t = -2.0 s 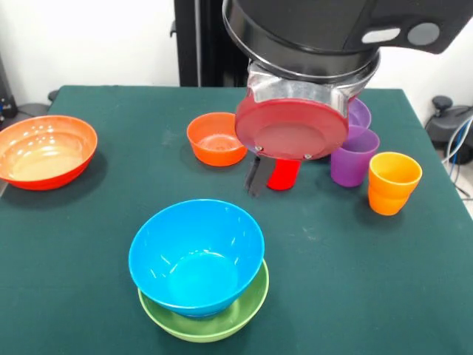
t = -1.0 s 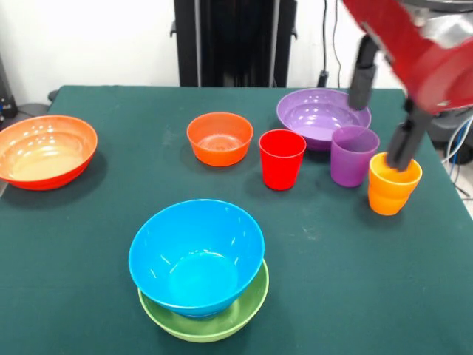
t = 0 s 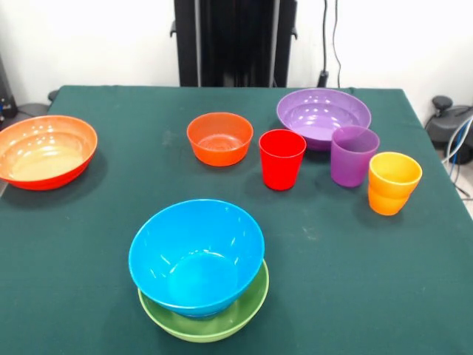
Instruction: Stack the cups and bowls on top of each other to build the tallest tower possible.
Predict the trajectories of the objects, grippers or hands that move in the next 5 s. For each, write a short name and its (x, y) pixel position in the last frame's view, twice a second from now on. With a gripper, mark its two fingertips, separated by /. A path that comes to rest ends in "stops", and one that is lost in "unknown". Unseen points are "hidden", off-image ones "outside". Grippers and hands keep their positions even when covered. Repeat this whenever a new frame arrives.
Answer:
gripper: outside outside outside outside outside outside outside outside outside outside/(450, 142) (450, 155)/(422, 147)

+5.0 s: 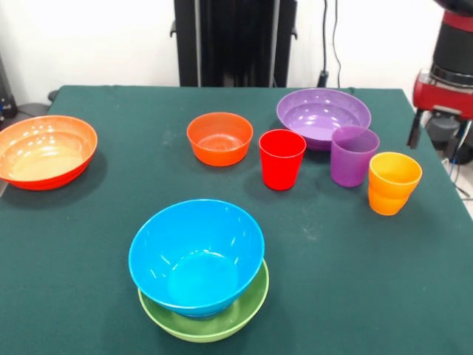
yellow-orange cup: (393, 183) (390, 183) (388, 183) (389, 186) (389, 186) (389, 186) (389, 186) (389, 186) (389, 186) (392, 187) (402, 194)
gripper: (454, 155)/(425, 147) (417, 160)/(390, 152) (414, 160)/(388, 151) (420, 165)/(394, 155) (439, 172)/(412, 161) (449, 181)/(420, 170) (440, 184)/(412, 172) (422, 188)/(395, 175) (416, 193)/(391, 180) (430, 202)/(404, 189) (427, 200)/(427, 200)

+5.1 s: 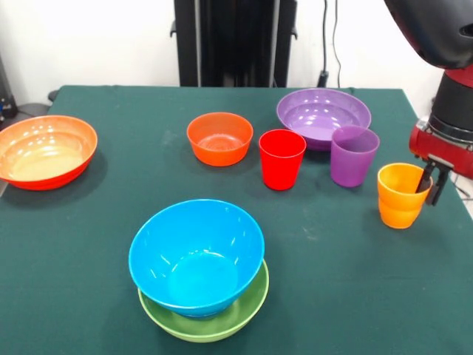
yellow-orange cup: (404, 195) (406, 196) (411, 190) (406, 172) (368, 147) (332, 101) (376, 36) (393, 26) (341, 42) (285, 49) (252, 50)
gripper: (428, 202)/(428, 202) (431, 202)/(431, 202) (435, 198)/(435, 198) (439, 173)/(439, 173) (383, 145)/(383, 145) (344, 95)/(344, 95) (406, 31)/(406, 31) (442, 20)/(442, 20) (368, 40)/(368, 40) (306, 45)/(306, 45) (281, 44)/(281, 44)

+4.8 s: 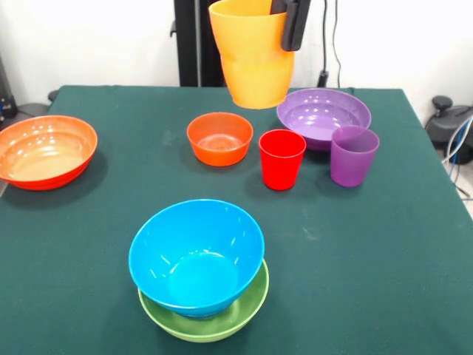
yellow-orange cup: (254, 50) (248, 50) (236, 73) (198, 109) (165, 132) (135, 135) (111, 134) (116, 142) (142, 153) (163, 166) (181, 183)
gripper: (285, 45)/(285, 45) (280, 43)/(280, 43) (266, 68)/(266, 68) (216, 109)/(216, 109) (187, 135)/(187, 135) (155, 139)/(155, 139) (124, 138)/(124, 138) (131, 154)/(131, 154) (164, 166)/(164, 166) (188, 185)/(188, 185) (205, 203)/(205, 203)

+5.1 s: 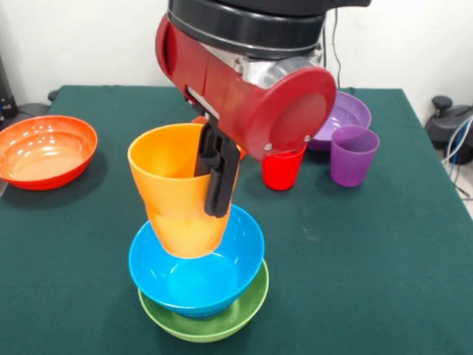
yellow-orange cup: (184, 187) (199, 199) (206, 203) (208, 203) (220, 203) (233, 204) (230, 208) (214, 203) (197, 192) (190, 195) (207, 201)
gripper: (207, 205)/(207, 205) (225, 219)/(225, 219) (231, 223)/(231, 223) (233, 223)/(233, 223) (244, 224)/(244, 224) (268, 227)/(268, 227) (261, 229)/(261, 229) (248, 222)/(248, 222) (227, 208)/(227, 208) (216, 212)/(216, 212) (238, 217)/(238, 217)

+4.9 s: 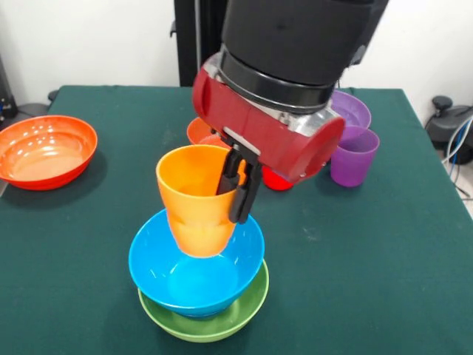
yellow-orange cup: (202, 198) (227, 214) (232, 233) (221, 236) (212, 237) (214, 231) (232, 227) (235, 228) (222, 230) (216, 227) (212, 222)
gripper: (232, 216)/(232, 216) (257, 229)/(257, 229) (262, 249)/(262, 249) (246, 256)/(246, 256) (240, 250)/(240, 250) (242, 244)/(242, 244) (262, 239)/(262, 239) (263, 241)/(263, 241) (248, 242)/(248, 242) (238, 239)/(238, 239) (231, 233)/(231, 233)

